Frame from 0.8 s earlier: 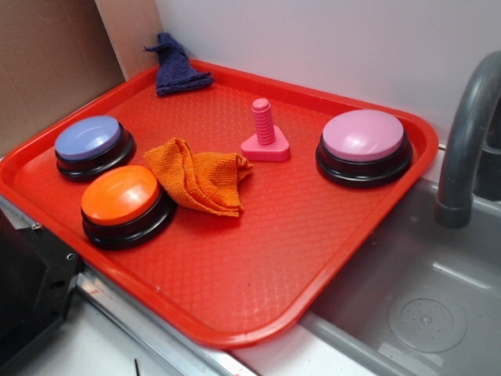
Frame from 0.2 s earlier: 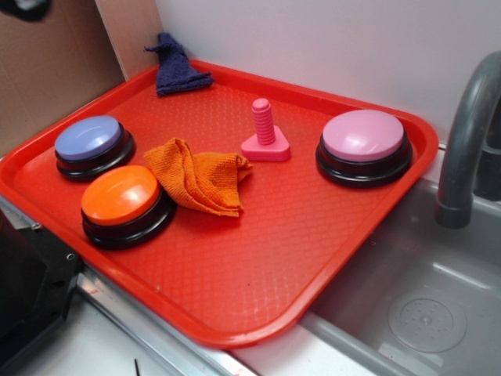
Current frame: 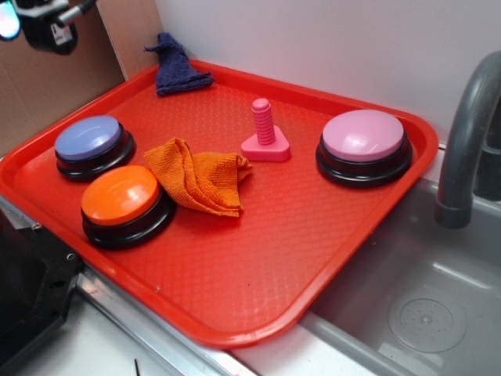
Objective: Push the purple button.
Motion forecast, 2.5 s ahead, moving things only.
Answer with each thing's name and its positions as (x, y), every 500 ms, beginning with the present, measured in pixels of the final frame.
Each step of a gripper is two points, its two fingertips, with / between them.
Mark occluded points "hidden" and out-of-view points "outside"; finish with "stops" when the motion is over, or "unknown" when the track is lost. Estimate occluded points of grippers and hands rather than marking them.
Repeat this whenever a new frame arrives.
purple button with black base: (95, 149) (95, 149) (90, 152) (78, 161) (66, 170) (66, 170)
black robot gripper: (67, 52)/(50, 49) (69, 101)/(57, 98) (77, 138)/(69, 133) (94, 155)/(88, 147) (112, 172)/(107, 162) (51, 128)/(49, 121)

